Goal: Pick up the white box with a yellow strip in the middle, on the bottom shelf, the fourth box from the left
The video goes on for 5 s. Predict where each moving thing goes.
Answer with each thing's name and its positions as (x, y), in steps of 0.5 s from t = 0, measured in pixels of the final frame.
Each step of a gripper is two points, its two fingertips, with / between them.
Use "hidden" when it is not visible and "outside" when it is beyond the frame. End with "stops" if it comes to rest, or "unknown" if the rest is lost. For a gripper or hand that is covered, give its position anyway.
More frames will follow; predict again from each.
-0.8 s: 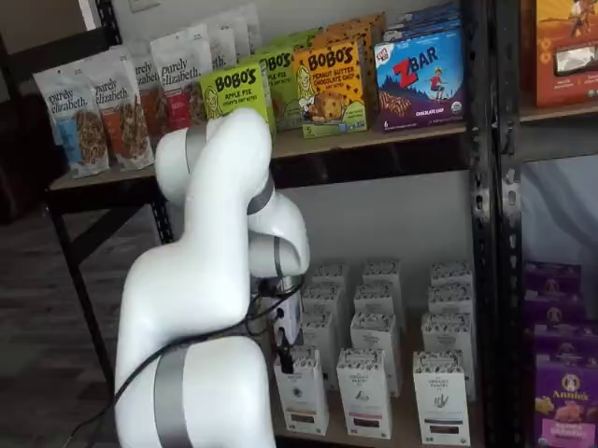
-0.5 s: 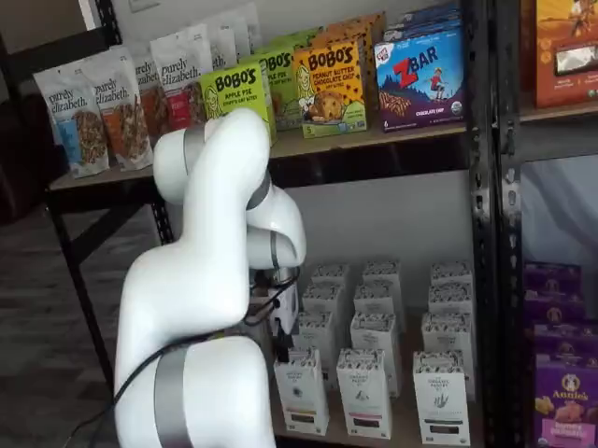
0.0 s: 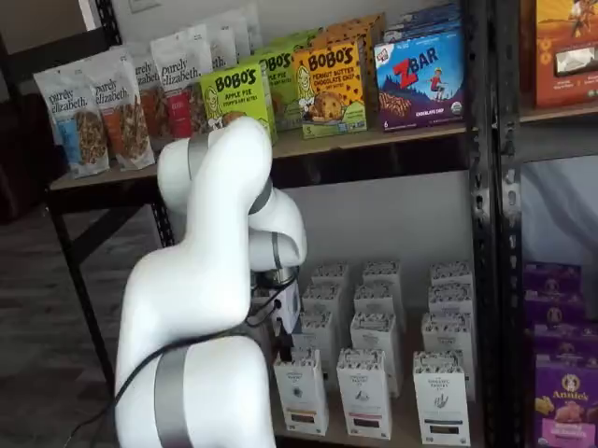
white box with yellow strip: (302, 391) (302, 391) (302, 391) (302, 391) (302, 391) (302, 391) (302, 391) (302, 391) (300, 395) (299, 397) (292, 399)
gripper: (287, 351)/(295, 326) (289, 356)/(298, 332) (294, 363)/(302, 339) (295, 370)/(303, 345) (296, 375)/(304, 350) (298, 373)/(304, 354) (298, 375)/(304, 355) (298, 373)/(302, 360) (296, 376)/(301, 362) (296, 379)/(300, 364) (290, 382)/(295, 367)

